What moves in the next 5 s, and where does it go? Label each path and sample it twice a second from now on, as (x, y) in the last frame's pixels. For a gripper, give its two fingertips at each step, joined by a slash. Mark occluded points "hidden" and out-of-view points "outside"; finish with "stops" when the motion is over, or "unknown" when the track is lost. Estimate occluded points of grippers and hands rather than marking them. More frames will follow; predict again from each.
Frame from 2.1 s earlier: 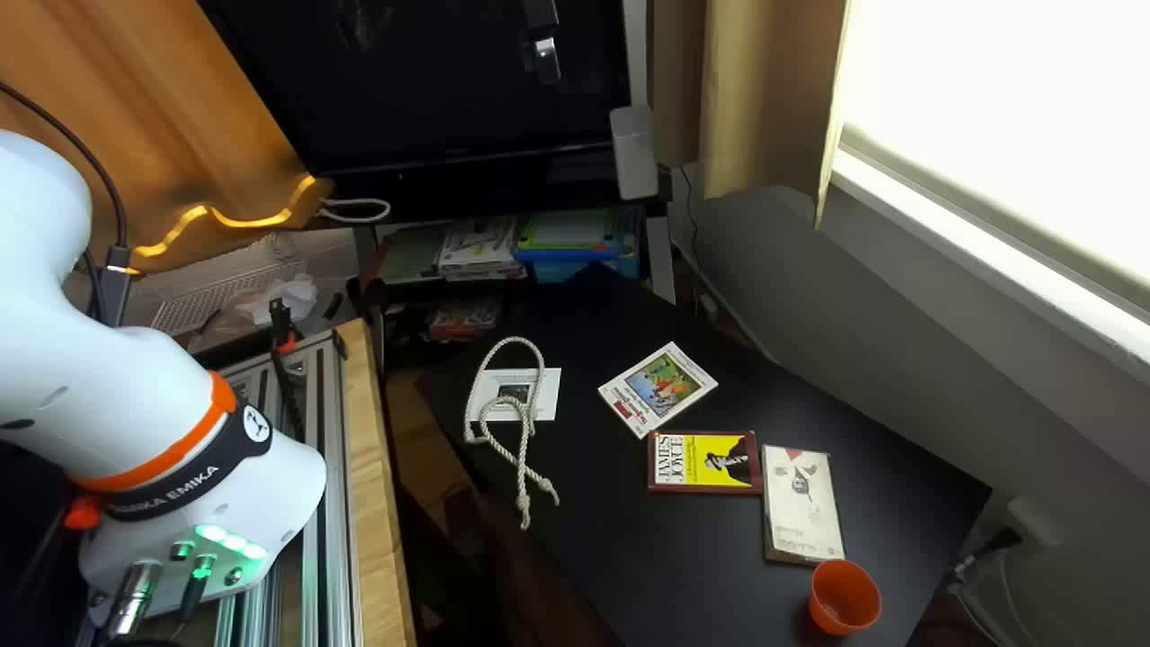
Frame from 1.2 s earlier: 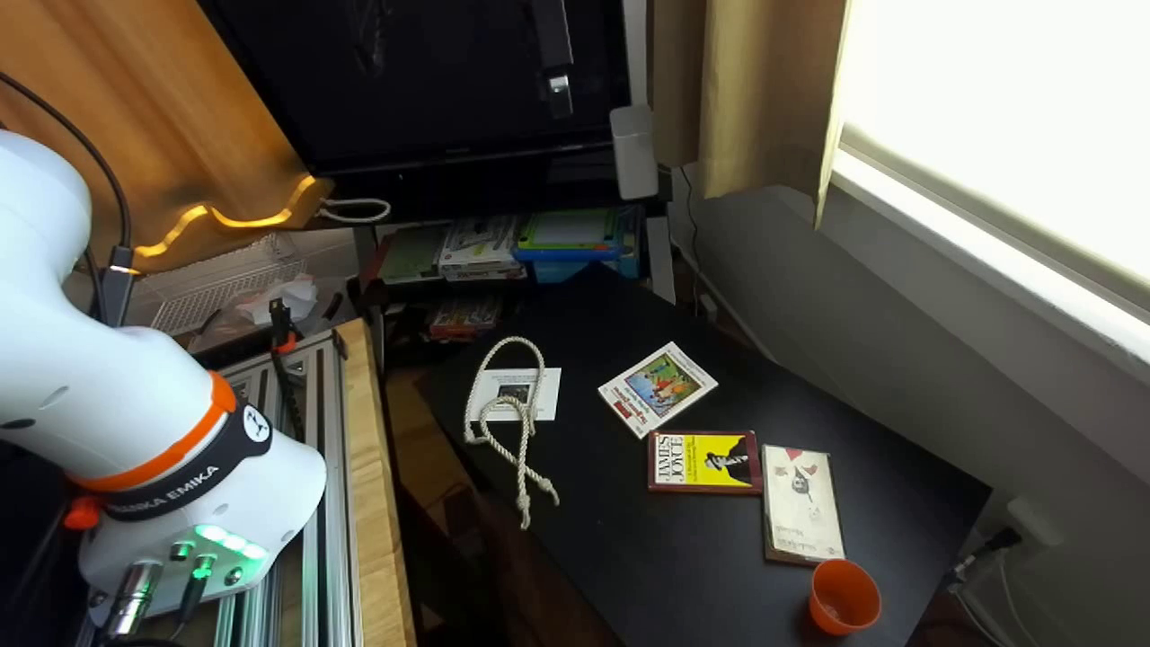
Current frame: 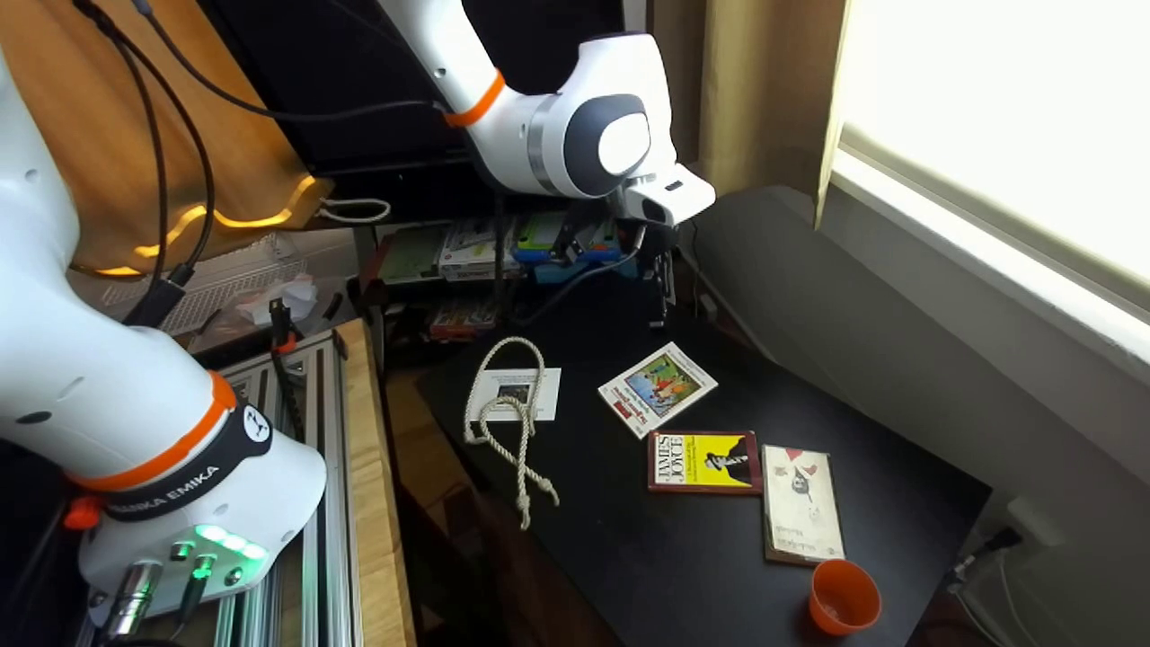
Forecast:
gripper: (662, 333)/(664, 297) (665, 329)/(666, 292) (669, 368)/(675, 331) (676, 407)/(678, 367) (683, 435)/(684, 395) (690, 438)/(690, 399) (700, 458)/(699, 420) (700, 465)/(700, 428) (705, 462)/(705, 440) (711, 444)/(711, 443) (716, 440)/(716, 440)

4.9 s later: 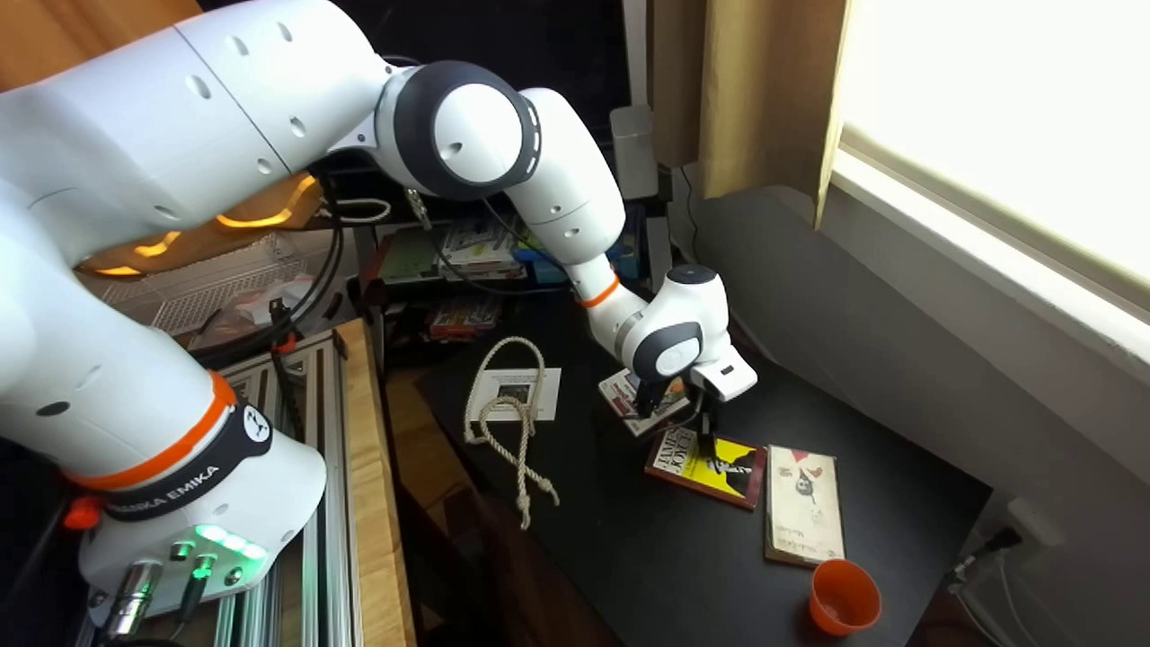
gripper: (714, 441)/(714, 441) (728, 431)/(728, 431) (744, 453)/(747, 431) (738, 477)/(745, 435) (728, 483)/(736, 441) (731, 482)/(739, 439) (733, 478)/(742, 433) (734, 476)/(742, 436) (738, 458)/(742, 443) (740, 462)/(746, 432) (723, 485)/(731, 439)

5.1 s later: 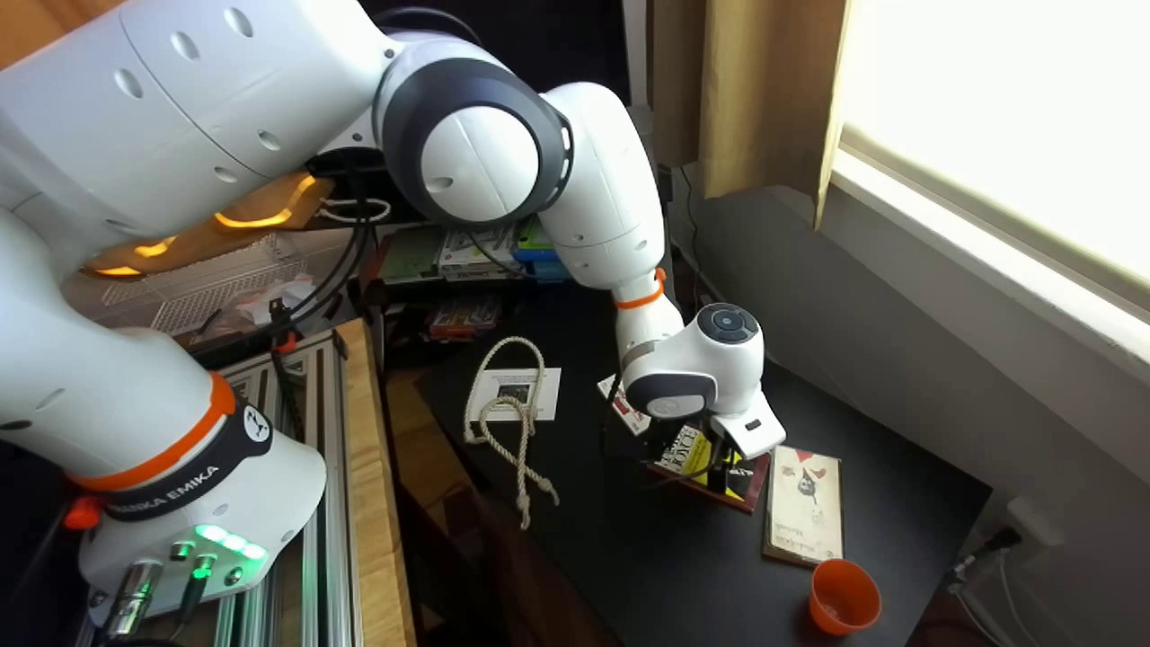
gripper: (721, 485)/(729, 440) (694, 454)/(698, 411) (665, 460)/(668, 419) (674, 456)/(677, 414) (679, 460)/(682, 417) (680, 462)/(685, 420) (682, 448)/(685, 421) (686, 431)/(687, 428) (693, 433)/(694, 427) (690, 431)/(691, 401) (670, 449)/(664, 408)

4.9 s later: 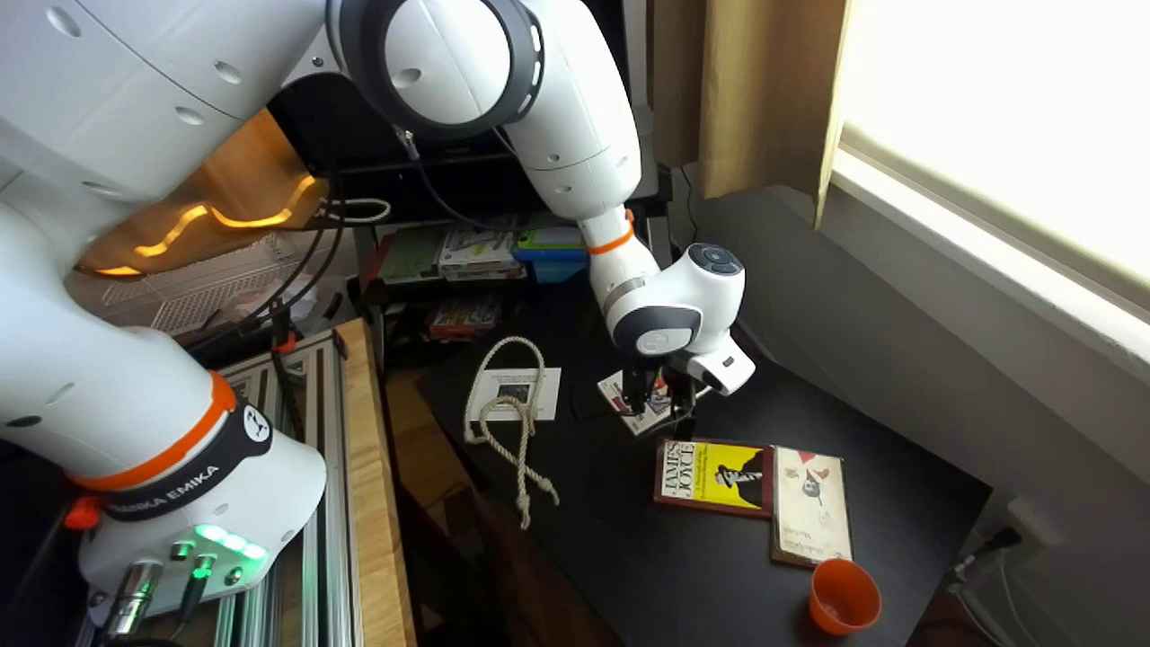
yellow James Joyce book: (713, 476) (710, 485) (710, 487) (710, 489) (710, 487) (710, 485) (710, 487) (711, 490) (718, 476) (730, 441) (733, 398)
gripper: (677, 440)/(672, 398) (667, 467)/(658, 425) (677, 473)/(663, 433) (681, 486)/(662, 448) (688, 493)/(666, 455) (694, 499)/(670, 462) (685, 508)/(669, 480) (679, 499)/(676, 494) (687, 485)/(686, 484) (706, 441)/(706, 440) (715, 405)/(715, 405)

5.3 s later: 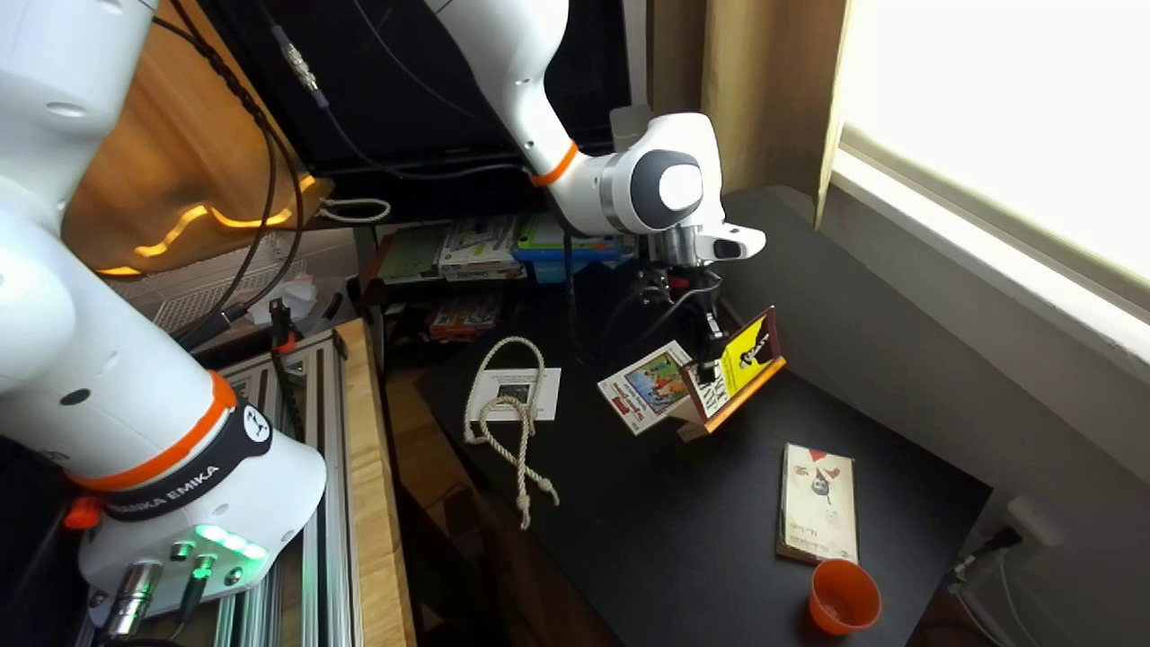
yellow James Joyce book: (730, 374) (706, 323) (671, 317) (656, 330) (650, 346) (643, 362) (644, 368) (647, 376) stops
gripper: (709, 380)/(708, 379) (684, 328)/(684, 328) (636, 311)/(636, 311) (611, 318)/(611, 318) (606, 344)/(606, 343) (607, 357)/(607, 356) (609, 365)/(609, 365) (618, 376)/(618, 376) (631, 381)/(631, 381) (639, 385)/(636, 383) (651, 383)/(630, 367)

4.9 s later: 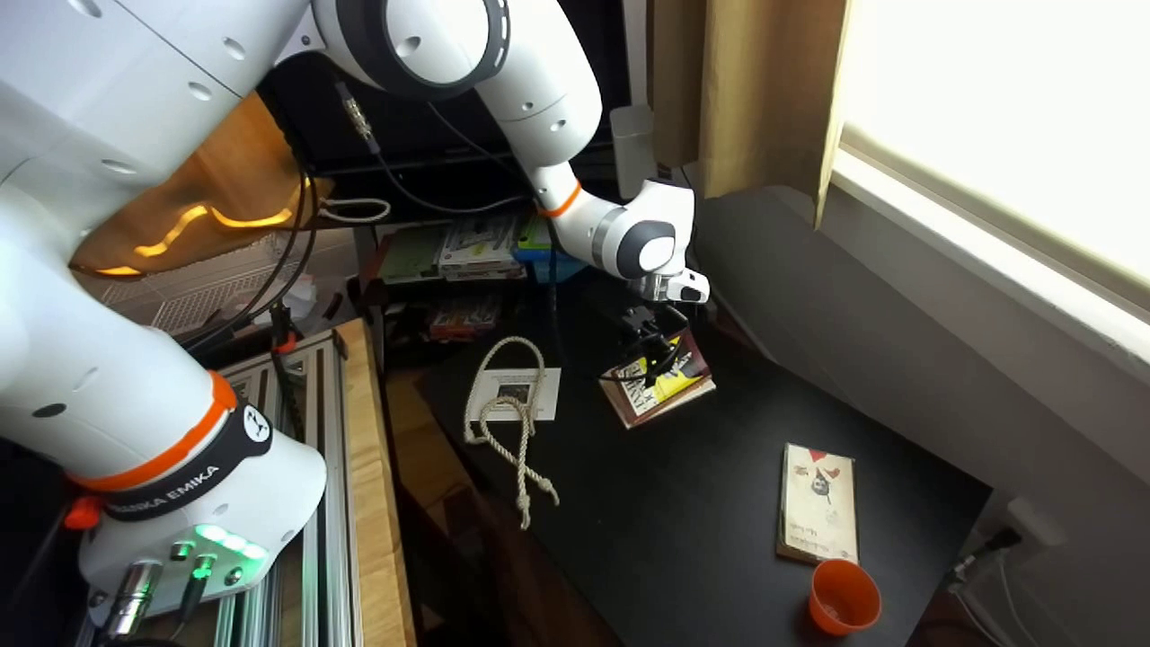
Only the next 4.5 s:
gripper: (650, 384)/(632, 370) (652, 364)/(628, 336) (697, 367)/(676, 333) (701, 370)/(682, 334) (746, 400)/(729, 361) (786, 442)/(766, 402) (792, 468)/(773, 429) (801, 476)/(780, 438) (812, 475)/(787, 437) (813, 484)/(789, 445)

